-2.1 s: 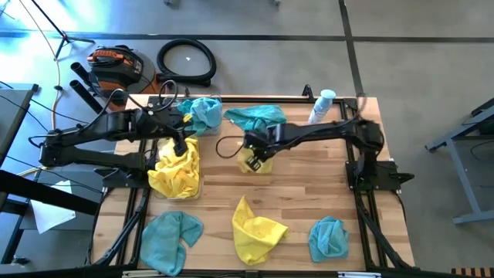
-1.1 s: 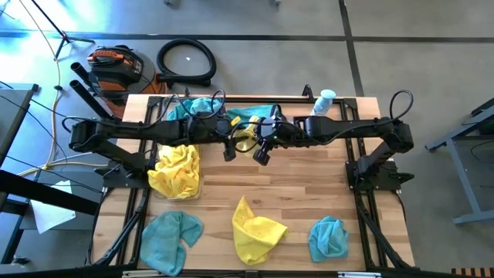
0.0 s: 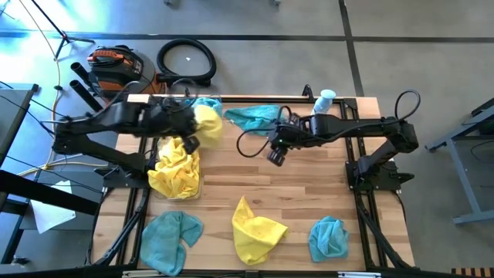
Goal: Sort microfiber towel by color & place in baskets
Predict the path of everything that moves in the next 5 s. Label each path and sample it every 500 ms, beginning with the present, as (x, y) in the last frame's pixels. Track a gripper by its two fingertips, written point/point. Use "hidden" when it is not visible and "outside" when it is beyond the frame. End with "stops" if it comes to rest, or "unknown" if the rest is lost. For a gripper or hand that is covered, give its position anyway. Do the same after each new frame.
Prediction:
yellow microfiber towel: (205, 127) (189, 146) (181, 154) stops
robot's left gripper: (200, 126)/(200, 126) (171, 148)/(171, 148) (182, 157)/(183, 157) (180, 157)/(185, 159) (178, 149)/(184, 152) (174, 154)/(180, 155) (174, 166)/(180, 167) (173, 159)/(179, 160) (178, 157)/(184, 160) (182, 172)/(186, 177) (184, 178)/(187, 184)
robot's right gripper: (271, 143)/(276, 136) (277, 140)/(282, 134) (275, 140)/(279, 133) (273, 140)/(278, 133) (273, 140)/(278, 133) (273, 143)/(277, 136) (273, 143)/(277, 136) (273, 143)/(277, 136) (279, 156)/(284, 149) (301, 182)/(308, 177) (327, 207)/(336, 204)

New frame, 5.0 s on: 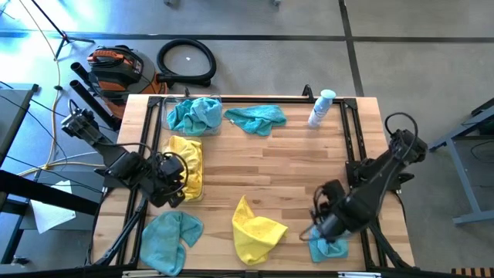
small crumpled teal towel: (329, 239) (328, 239) (321, 233) (300, 205) (273, 164) (251, 145) (231, 131) (210, 117) (188, 115) (182, 116) (182, 117)
robot's left gripper: (184, 178)/(187, 184) (184, 180)/(187, 186) (185, 179)/(188, 185) (203, 163)/(208, 173) (240, 154)/(246, 170) (256, 146)/(263, 160) (261, 151)/(262, 153) (219, 121)/(219, 122) (185, 103)/(186, 104) (178, 114)/(179, 114) (174, 111)/(180, 113)
robot's right gripper: (327, 207)/(336, 204) (327, 238)/(338, 235) (323, 233)/(328, 232) (310, 198)/(310, 198) (279, 160)/(280, 160) (258, 156)/(258, 156) (258, 153)/(259, 147) (265, 145)/(268, 136) (275, 132)/(281, 126) (277, 126)/(283, 120) (279, 122)/(285, 116)

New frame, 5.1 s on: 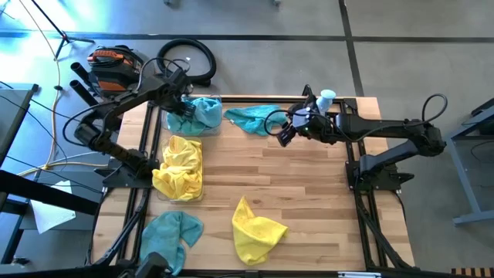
robot's left gripper: (174, 110)/(180, 112) (170, 104)/(178, 106) (171, 105)/(180, 106) (172, 107)/(183, 109) (168, 101)/(179, 102) (171, 112)/(183, 113) (180, 116)/(191, 117) (177, 110)/(189, 110) (173, 100)/(182, 100) (181, 111)/(183, 111) (182, 123)/(182, 123)

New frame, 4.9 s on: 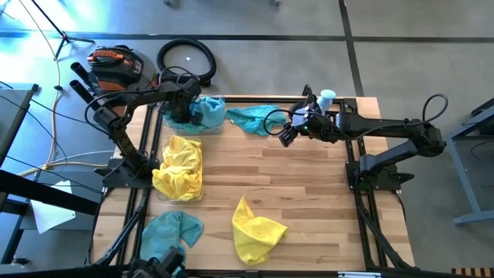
robot's left gripper: (182, 123)/(182, 123) (181, 116)/(181, 116) (180, 114)/(180, 114) (180, 111)/(181, 111) (175, 101)/(180, 106) (173, 109)/(174, 113) (188, 123)/(189, 126) (182, 120)/(183, 123) (179, 116)/(181, 119) (190, 140)/(193, 142) (184, 187)/(187, 188)

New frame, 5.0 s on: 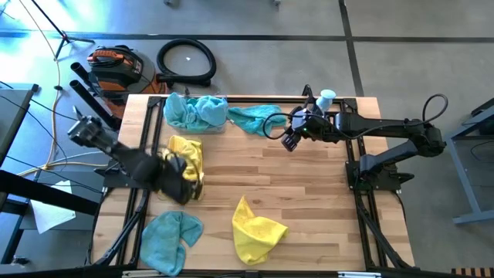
large teal towel: (169, 241) (169, 241) (178, 235) (194, 225) (210, 200) (202, 122) (189, 102) (190, 112) stops
robot's left gripper: (184, 187)/(187, 188) (167, 215)/(174, 217) (161, 235)/(172, 238) (178, 236)/(179, 237) (204, 196)/(205, 196) (194, 113)/(194, 113) (181, 94)/(181, 94) (186, 116)/(186, 116) (187, 118)/(190, 120) (182, 103)/(187, 106) (194, 95)/(198, 96)
robot's right gripper: (285, 128)/(291, 122) (284, 128)/(291, 122) (284, 128)/(291, 122) (285, 128)/(291, 121) (285, 127)/(291, 121) (285, 125)/(291, 119) (287, 118)/(295, 114) (290, 113)/(298, 110) (290, 113)/(298, 110) (292, 112)/(300, 109) (294, 108)/(303, 104)

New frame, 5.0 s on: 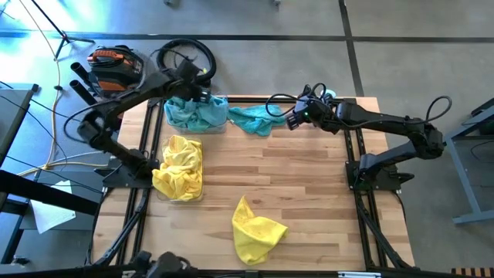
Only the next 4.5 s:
robot's left gripper: (194, 95)/(198, 96) (198, 114)/(201, 114) (197, 107)/(200, 107) (172, 102)/(175, 102) (176, 115)/(180, 116) (178, 119)/(181, 120) (177, 110)/(180, 111) (180, 107)/(183, 108) (201, 137)/(202, 140) (191, 148)/(191, 152)
robot's right gripper: (294, 108)/(303, 104) (294, 110)/(302, 105) (294, 110)/(302, 105) (293, 109)/(301, 104) (292, 107)/(299, 103) (291, 109)/(298, 103) (291, 109)/(298, 104) (288, 113)/(296, 107) (274, 131)/(280, 125) (255, 164)/(260, 157)

